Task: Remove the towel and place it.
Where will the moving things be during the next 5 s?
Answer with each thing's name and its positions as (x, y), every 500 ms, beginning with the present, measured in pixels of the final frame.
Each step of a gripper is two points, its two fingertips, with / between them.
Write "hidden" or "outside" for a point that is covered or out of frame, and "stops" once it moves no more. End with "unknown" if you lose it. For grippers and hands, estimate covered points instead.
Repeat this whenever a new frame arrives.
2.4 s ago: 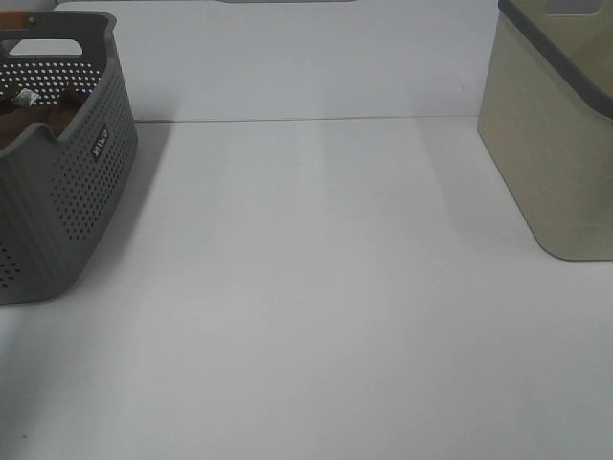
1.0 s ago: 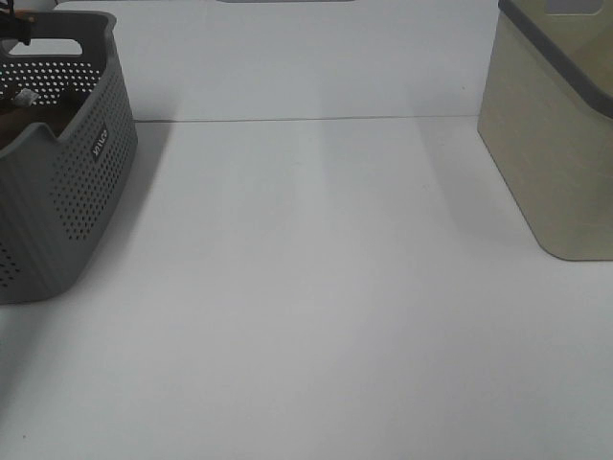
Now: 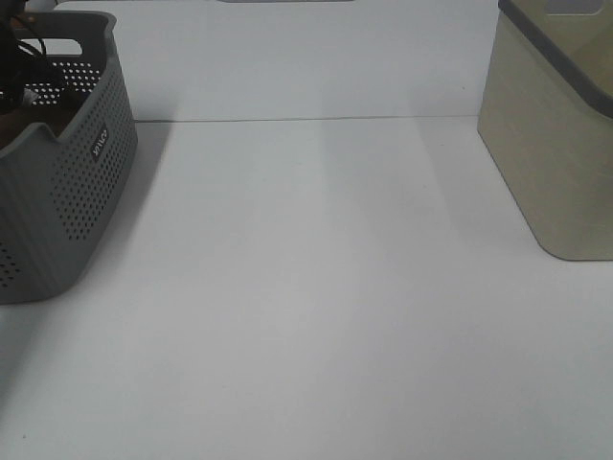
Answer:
brown towel: (31, 121) (31, 120) (29, 103) (53, 76) (87, 66) (186, 97) (209, 96) (226, 100) (243, 105) (253, 106) (256, 103)
left gripper: (4, 111)/(17, 109) (7, 106)/(11, 105) (6, 54)/(11, 53) outside outside outside outside outside outside outside outside
right gripper: outside outside outside outside outside outside (521, 292)/(543, 247) (482, 241)/(507, 208) (437, 181)/(466, 163) (392, 163)/(426, 143) (359, 172)/(377, 162)

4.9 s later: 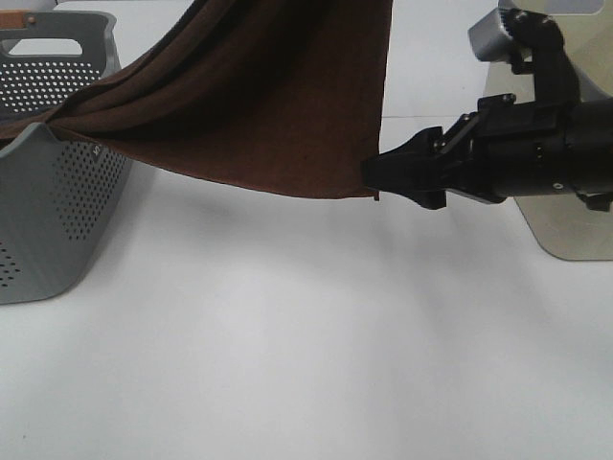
brown towel: (257, 103) (253, 102) (253, 115) (277, 124) (280, 59) (333, 99) (331, 90) (325, 77) (316, 62) (318, 75) (318, 86)
right gripper: (363, 173)/(385, 162) (348, 167)/(354, 161) (359, 169)/(363, 162) (409, 174)/(410, 167) outside outside outside outside outside outside outside

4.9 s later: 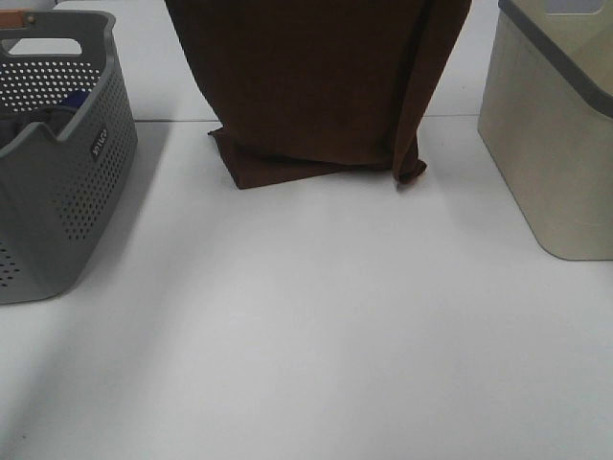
brown towel: (317, 82) (323, 110) (326, 145) (329, 215) (326, 293) (327, 318) (327, 320) stops
left gripper: outside outside (139, 76)/(147, 75) (109, 221)/(120, 220) (80, 390)/(92, 389) (68, 436)/(83, 436) (77, 365)/(114, 369) (86, 294)/(145, 301) (102, 219)/(172, 228) (152, 155)/(211, 160) (192, 133)/(244, 138)
right gripper: outside outside (487, 134)/(494, 136) (534, 246)/(542, 250) (586, 405)/(596, 411) (584, 430)/(595, 436) (544, 345)/(574, 349) (505, 260)/(553, 261) (460, 176)/(517, 176) (409, 123)/(455, 121) (397, 134)/(438, 128)

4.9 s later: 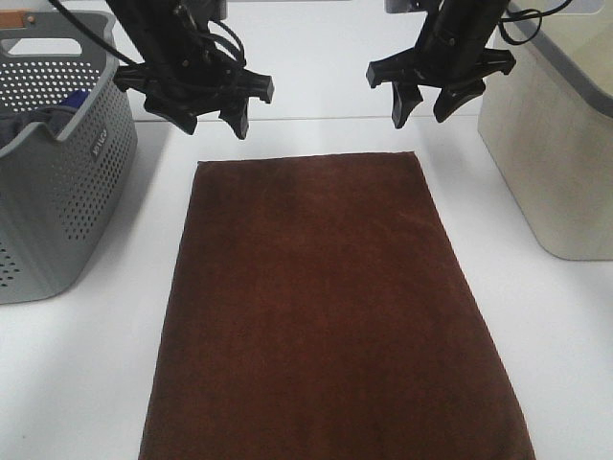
brown towel: (327, 324) (327, 324) (327, 324) (327, 324) (327, 324) (327, 324) (325, 321) (319, 309) (321, 293) stops
left gripper: (191, 134)/(242, 139) (197, 130)/(247, 136) (201, 126)/(251, 133) (200, 124)/(250, 131) (190, 146)/(235, 152) (193, 165)/(219, 167) (202, 166)/(207, 166) (205, 135)/(210, 134) (211, 107)/(216, 106) (216, 102)/(221, 100) (212, 91)/(227, 90)
right gripper: (397, 127)/(440, 122) (395, 151)/(434, 147) (396, 172)/(429, 170) (407, 172)/(414, 172) (411, 171)/(415, 171) (412, 171)/(417, 171) (411, 162)/(416, 162) (407, 134)/(412, 134) (407, 96)/(412, 96) (402, 93)/(407, 94) (399, 86)/(415, 86)

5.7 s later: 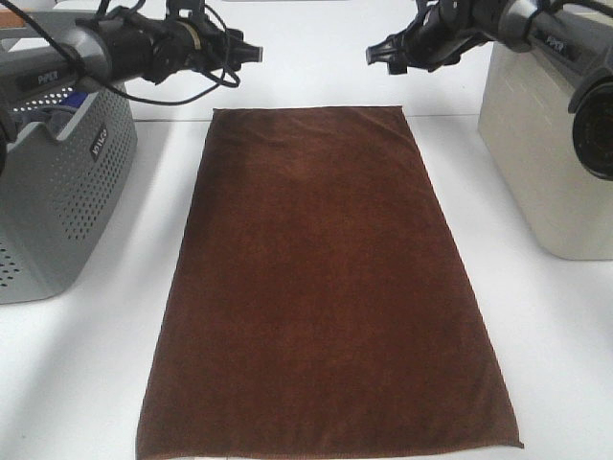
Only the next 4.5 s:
right gripper: (394, 73)/(430, 71) (414, 13)/(455, 10) outside outside outside outside outside outside outside outside

